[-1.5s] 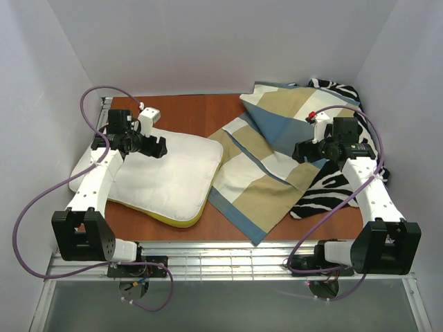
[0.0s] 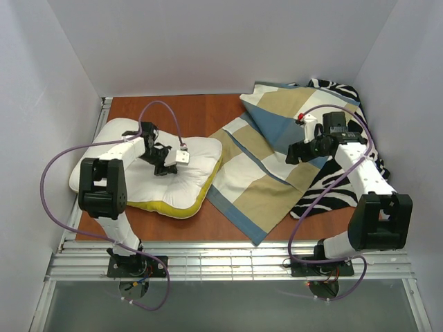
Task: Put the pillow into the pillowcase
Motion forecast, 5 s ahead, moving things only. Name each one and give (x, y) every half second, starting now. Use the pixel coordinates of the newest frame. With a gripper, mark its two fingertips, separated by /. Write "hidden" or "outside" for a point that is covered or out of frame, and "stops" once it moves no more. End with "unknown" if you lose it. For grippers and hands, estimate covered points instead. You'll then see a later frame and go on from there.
white pillow with yellow edge: (150, 167) (149, 170) (148, 172) (147, 174) (169, 175) (191, 176) (207, 176) (208, 174) (209, 172) (210, 169) (210, 165)
blue, tan and cream checked pillowcase: (277, 154) (276, 154) (276, 154) (276, 154) (279, 153) (283, 151) (285, 150) (285, 146) (285, 143) stops
robot's left gripper: (175, 169)/(175, 169) (168, 164)/(168, 164) (161, 165)/(161, 165) (162, 170)/(162, 170) (194, 187)/(194, 187) (219, 173)/(219, 173) (238, 157)/(238, 157) (234, 146)/(234, 146) (234, 147)/(234, 147) (222, 146)/(230, 156) (246, 170)/(253, 189)
robot's right gripper: (287, 161)/(305, 153) (258, 152)/(266, 146) (262, 159)/(270, 152) (266, 150)/(266, 150) (254, 132)/(254, 132) (254, 127)/(254, 127) (253, 136)/(253, 136) (277, 153)/(289, 149) (278, 178)/(291, 175) (280, 170)/(280, 170) (276, 173)/(276, 173)

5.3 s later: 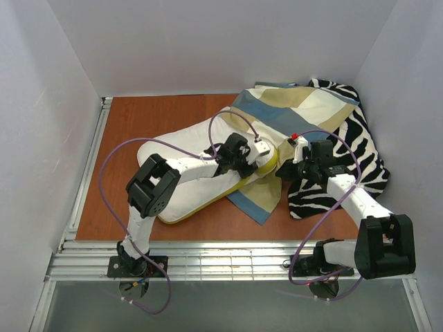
white pillow with yellow edge: (210, 163) (214, 148) (218, 136) (219, 136) (219, 136) (219, 136) (219, 138) (215, 145) (210, 151) stops
blue, tan and cream checked pillowcase: (285, 140) (283, 139) (282, 138) (282, 138) (282, 138) (281, 138) (277, 137) (267, 139) (260, 140) stops
robot's left gripper: (252, 167)/(252, 167) (242, 153)/(242, 153) (247, 157)/(247, 157) (247, 160)/(247, 160) (247, 160)/(247, 160) (247, 161)/(247, 161) (248, 161)/(248, 161) (251, 157)/(251, 157) (248, 155)/(248, 155) (230, 150)/(243, 152) (217, 173)/(227, 192)
robot's right gripper: (275, 174)/(275, 174) (271, 183)/(271, 183) (257, 185)/(257, 185) (268, 157)/(275, 154) (266, 150)/(275, 147) (269, 145)/(269, 145) (256, 151)/(256, 151) (236, 153)/(236, 153) (233, 160)/(233, 160) (264, 165)/(279, 161) (258, 206)/(273, 202)

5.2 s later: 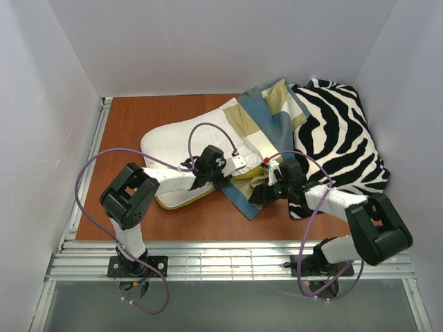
white pillow with yellow edge: (213, 151) (215, 138) (215, 156) (215, 166) (215, 175) (215, 184) (225, 190) (225, 190) (222, 185) (219, 180) (217, 176)
blue, tan and cream checked pillowcase: (262, 142) (259, 137) (258, 151) (260, 158) (262, 166) (264, 173) (273, 182) (273, 182) (266, 170) (259, 158) (252, 148)
robot's left gripper: (224, 172)/(226, 176) (225, 153)/(225, 153) (220, 183)/(220, 184) (204, 160)/(216, 170) (178, 118)/(190, 126) (191, 156)/(191, 156) (207, 154)/(207, 154) (210, 156)/(210, 156) (211, 157)/(211, 157) (210, 144)/(210, 144) (184, 144)/(185, 143)
robot's right gripper: (249, 202)/(261, 197) (234, 196)/(234, 196) (234, 215)/(234, 205) (230, 144)/(238, 136) (225, 146)/(234, 137) (228, 155)/(235, 147) (232, 113)/(242, 102) (234, 140)/(244, 128) (241, 136)/(241, 136) (215, 136)/(215, 136) (187, 137)/(192, 134)

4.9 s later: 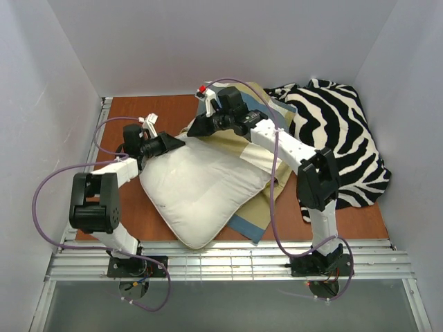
white pillow with yellow edge: (217, 176) (218, 174) (218, 172) (218, 170) (217, 165) (213, 136) (201, 123) (212, 139) (216, 150) (211, 154) (226, 162)
blue, tan and cream checked pillowcase: (253, 149) (248, 147) (244, 145) (242, 144) (242, 142) (240, 134) (225, 128) (238, 133) (244, 137) (238, 141) (249, 143)
robot's left gripper: (186, 143)/(186, 143) (199, 146)/(214, 159) (235, 186)/(245, 207) (234, 173)/(247, 193) (233, 171)/(236, 174) (227, 124)/(227, 124) (202, 94)/(202, 94) (228, 162)/(228, 162) (216, 158)/(231, 158) (148, 134)/(165, 137) (172, 159)/(174, 159)
robot's right gripper: (186, 135)/(189, 134) (265, 152)/(279, 148) (270, 187)/(285, 187) (264, 187)/(273, 187) (260, 184)/(260, 184) (227, 163)/(227, 163) (202, 149)/(202, 149) (229, 203)/(229, 203) (235, 210)/(235, 210) (238, 188)/(243, 178) (223, 148)/(236, 133)

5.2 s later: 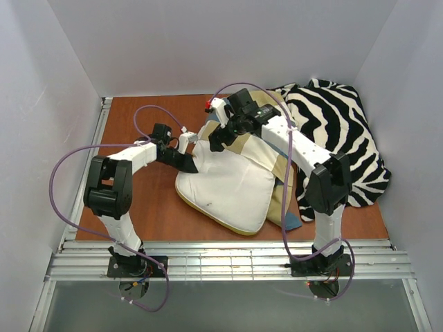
white pillow with yellow edge: (238, 167) (239, 166) (238, 166) (233, 154) (230, 165) (230, 165) (230, 166) (229, 164) (228, 163) (228, 160) (232, 145)
blue, tan and cream checked pillowcase: (258, 144) (259, 142) (258, 142) (253, 131) (246, 147) (250, 147) (252, 146) (250, 145) (247, 143) (247, 141) (249, 129)
robot's left gripper: (196, 173)/(196, 173) (195, 172)/(195, 172) (196, 166)/(196, 166) (199, 141)/(199, 141) (207, 146)/(207, 146) (192, 135)/(192, 135) (173, 152)/(182, 144) (212, 159)/(225, 179) (231, 196)/(244, 216) (231, 189)/(245, 206) (230, 176)/(230, 176)
robot's right gripper: (212, 149)/(225, 133) (208, 145)/(219, 130) (211, 135)/(211, 135) (198, 132)/(198, 132) (186, 145)/(186, 145) (181, 148)/(181, 148) (205, 155)/(212, 150) (258, 192)/(272, 189) (262, 201)/(271, 202) (259, 201)/(261, 201) (251, 189)/(251, 189)

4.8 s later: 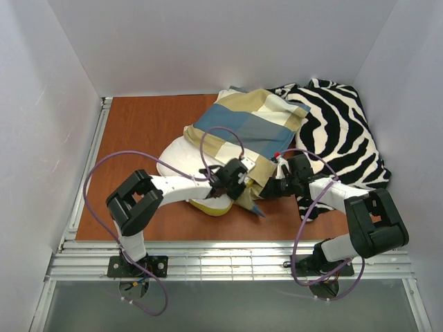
white pillow with yellow edge: (229, 154) (235, 132) (231, 145) (230, 147) (228, 124) (199, 133) (223, 137) (220, 142) (221, 143) (231, 138) (239, 133)
blue, tan and cream checked pillowcase: (246, 137) (253, 118) (253, 131) (253, 133) (253, 120) (221, 120) (234, 129) (234, 129) (234, 130) (240, 131) (242, 137)
robot's left gripper: (232, 187)/(234, 188) (230, 152)/(234, 153) (218, 168)/(233, 178) (222, 178)/(229, 185) (221, 130)/(221, 130) (204, 128)/(204, 128) (230, 155)/(243, 153) (163, 132)/(179, 133) (125, 143)/(142, 136) (143, 159)/(154, 156) (188, 151)/(198, 153)
robot's right gripper: (258, 198)/(258, 198) (243, 165)/(243, 165) (254, 189)/(254, 189) (253, 189)/(253, 189) (215, 151)/(215, 151) (219, 184)/(219, 184) (237, 177)/(241, 171) (200, 150)/(213, 130) (174, 175)/(183, 156) (204, 157)/(204, 157) (219, 139)/(219, 139)

